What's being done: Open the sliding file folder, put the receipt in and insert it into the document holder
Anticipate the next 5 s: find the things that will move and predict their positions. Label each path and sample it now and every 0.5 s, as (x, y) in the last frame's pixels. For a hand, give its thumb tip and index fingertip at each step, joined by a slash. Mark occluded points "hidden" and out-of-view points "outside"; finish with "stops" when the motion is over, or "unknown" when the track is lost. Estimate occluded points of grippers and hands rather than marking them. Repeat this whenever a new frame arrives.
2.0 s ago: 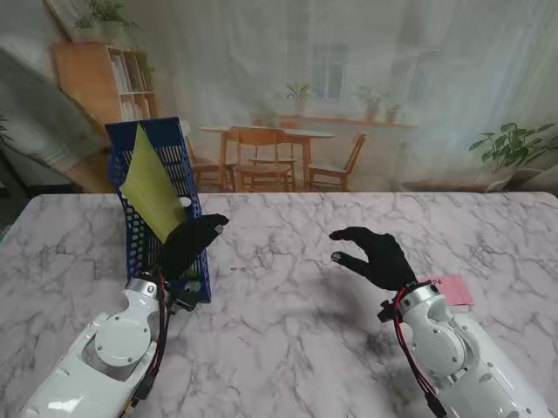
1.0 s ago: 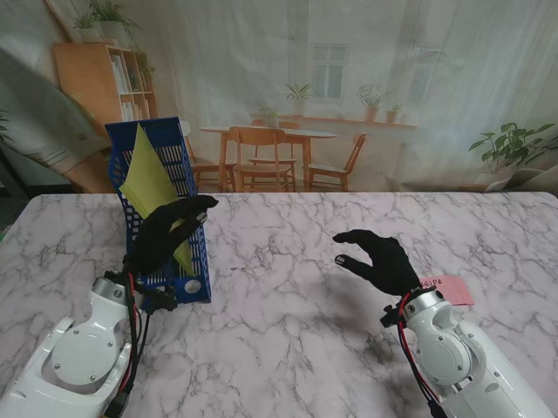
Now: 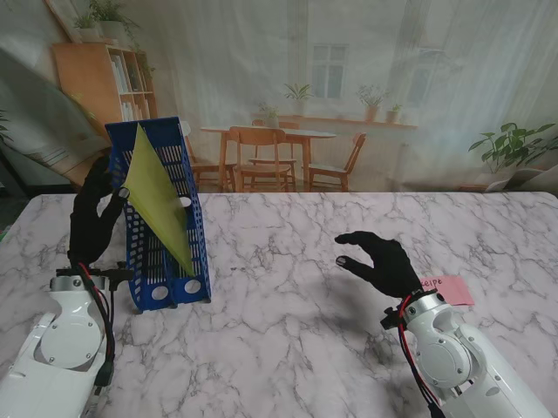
yellow translucent file folder: (159, 199) (159, 198) (167, 197) (167, 197) (169, 194) (159, 169) (175, 144) (236, 151) (289, 205) (315, 233) (323, 240)
yellow sliding spine bar: (158, 233) (159, 233) (167, 232) (166, 231) (162, 226) (148, 206) (148, 181) (177, 174) (232, 212) (258, 234) (264, 240)
left robot hand: (125, 192)/(107, 158) (148, 195)/(126, 171) (165, 194)/(143, 178) (175, 203)/(153, 186) (169, 202)/(150, 188) (156, 177)/(136, 164) (162, 149)/(150, 137) (202, 142)/(211, 131) (258, 176)/(271, 170) (285, 195)/(298, 191) (291, 199)/(304, 197)
right robot hand: (339, 259)/(336, 239) (338, 260)/(336, 239) (340, 259)/(337, 239) (341, 259)/(338, 239) (340, 260)/(337, 241) (339, 260)/(337, 242) (341, 259)/(339, 241) (346, 259)/(345, 237) (352, 258)/(362, 211) (358, 253)/(373, 216) (358, 255)/(362, 228)

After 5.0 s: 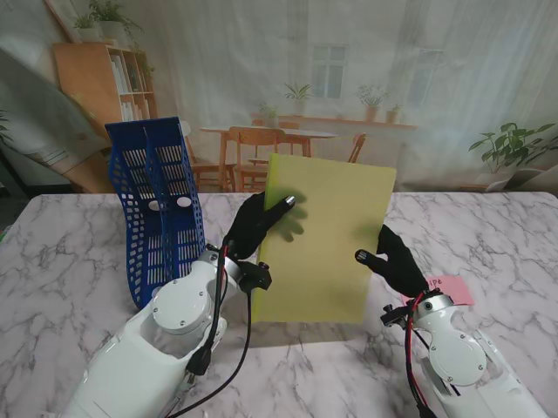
yellow translucent file folder: (323, 240) (326, 247) (329, 255) (334, 259) (342, 241) (351, 237) (349, 237) (348, 238) (348, 238) (345, 237) (345, 233)
yellow sliding spine bar: (264, 239) (267, 241) (271, 243) (275, 248) (284, 233) (293, 223) (289, 224) (286, 226) (285, 228) (284, 230) (289, 235)
left robot hand: (291, 199)/(304, 197) (296, 202)/(308, 200) (301, 205)/(311, 202) (306, 211)/(317, 207) (304, 211)/(303, 204) (292, 210)/(296, 200) (282, 206)/(291, 196) (280, 200)/(289, 190) (285, 194)/(289, 187) stops
right robot hand: (358, 255)/(362, 228) (354, 256)/(357, 234) (350, 257)/(351, 240) (350, 259)/(350, 245) (364, 244)/(364, 233) (371, 239)/(371, 230) (369, 239)/(370, 229) (369, 239)/(370, 229) (369, 239)/(370, 229) (369, 238)/(370, 228) (373, 234)/(374, 226)

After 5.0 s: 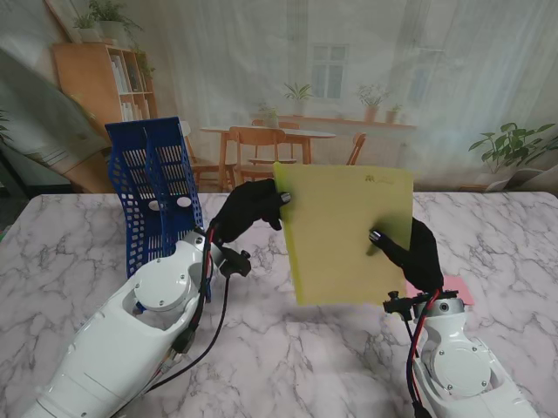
yellow translucent file folder: (345, 233) (348, 229) (341, 226) (337, 233) (337, 233) (339, 224) (343, 225) (346, 224) (344, 233) (345, 240) (342, 244)
yellow sliding spine bar: (289, 235) (297, 238) (290, 230) (281, 225) (280, 224) (288, 229) (299, 238) (308, 242) (289, 235) stops
left robot hand: (287, 197)/(290, 191) (291, 201)/(293, 193) (281, 197)/(285, 190) (276, 191)/(280, 185) (275, 191)/(278, 183) (281, 198)/(283, 190) (287, 209)/(289, 201) (293, 215)/(294, 206) (284, 207)/(287, 199) (291, 203)/(292, 193) (297, 202)/(299, 192)
right robot hand: (373, 234)/(374, 226) (378, 223)/(378, 216) (367, 221)/(369, 213) (361, 228)/(364, 218) (363, 227)/(364, 218) (368, 219)/(370, 212) (371, 214)/(372, 207) (374, 211)/(375, 204) (371, 222)/(373, 213) (371, 235)/(375, 221) (365, 241)/(371, 222)

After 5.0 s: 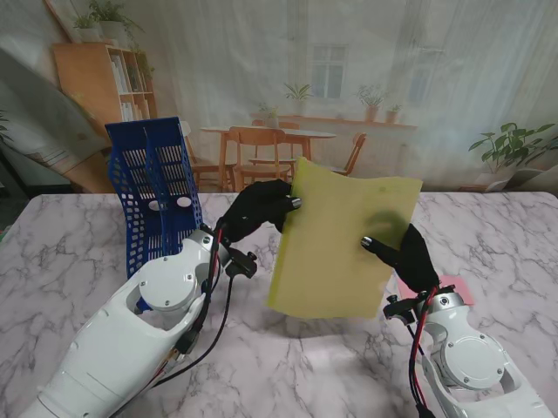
yellow translucent file folder: (342, 244) (343, 246) (353, 243) (364, 238) (369, 236) (371, 237) (376, 229) (382, 219) (387, 206) (390, 199) (390, 197)
yellow sliding spine bar: (286, 233) (289, 236) (295, 235) (304, 231) (307, 230) (307, 233) (311, 238) (315, 251) (319, 263) (321, 274) (318, 274)
left robot hand: (297, 202)/(299, 192) (303, 204)/(304, 194) (304, 205)/(305, 196) (310, 214)/(311, 206) (311, 221)/(313, 213) (309, 225)/(312, 218) (312, 232)/(316, 225) (316, 243)/(319, 236) (320, 256)/(323, 249) (323, 270)/(323, 261) (320, 267)/(321, 253)
right robot hand: (365, 241)/(371, 222) (365, 243)/(373, 227) (373, 235)/(377, 226) (386, 231)/(388, 222) (392, 229)/(393, 221) (394, 230)/(395, 221) (401, 220)/(403, 211) (406, 208)/(408, 199) (410, 192)/(412, 184) (413, 185)/(415, 177) (416, 185)/(418, 177)

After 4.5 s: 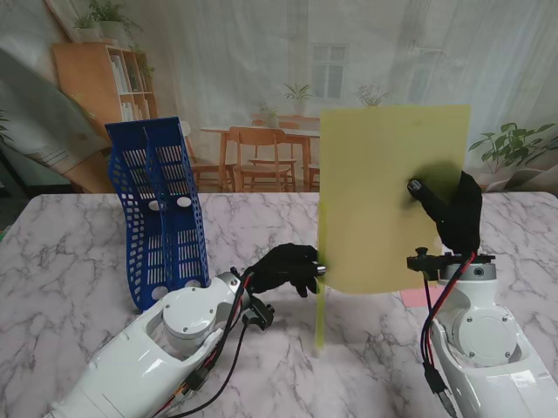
yellow translucent file folder: (390, 199) (390, 197) (390, 194) (388, 199) (377, 205) (373, 214) (372, 223) (370, 227) (371, 225) (372, 229) (373, 234)
yellow sliding spine bar: (321, 274) (318, 274) (314, 274) (310, 281) (301, 286) (288, 290) (276, 286) (263, 274) (262, 272) (264, 274) (266, 279)
left robot hand: (323, 270)/(323, 261) (320, 267)/(321, 252) (318, 265)/(319, 244) (315, 251)/(315, 221) (323, 234)/(321, 219) (318, 233)/(317, 223) (317, 232)/(315, 223) (317, 223)/(314, 214) (320, 220)/(316, 211) (321, 223)/(317, 214) (322, 227)/(319, 218)
right robot hand: (413, 185)/(415, 177) (416, 185)/(418, 177) (418, 186)/(421, 178) (416, 190)/(419, 181) (404, 194)/(407, 185) (399, 219)/(394, 202) (404, 261)/(391, 215) (397, 294)/(387, 241) (395, 303)/(384, 247) (390, 304)/(380, 247) (388, 297)/(384, 244)

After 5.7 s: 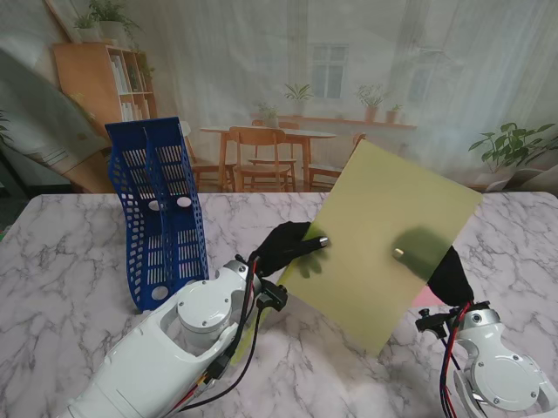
yellow translucent file folder: (378, 244) (375, 248) (371, 256) (354, 278) (341, 294) (334, 299) (330, 300) stops
yellow sliding spine bar: (275, 295) (288, 307) (287, 310) (277, 332) (270, 351) (267, 359) (266, 363) (266, 364) (268, 364) stops
left robot hand: (325, 241)/(323, 232) (313, 254)/(312, 244) (296, 249)/(300, 236) (309, 241)/(317, 229) (335, 255)/(347, 233) (355, 280)/(371, 241) (373, 284)/(389, 242) (373, 283)/(390, 247) (360, 290)/(379, 255) (348, 297)/(369, 261) (341, 301)/(364, 264)
right robot hand: (397, 253)/(395, 242) (398, 247)/(397, 240) (394, 249)/(392, 243) (378, 261)/(375, 255) (369, 272)/(365, 266) (367, 277)/(363, 271) (366, 280)/(363, 274) (364, 282)/(361, 276) (361, 285)/(359, 278) (358, 286)/(358, 280) (357, 286)/(357, 280)

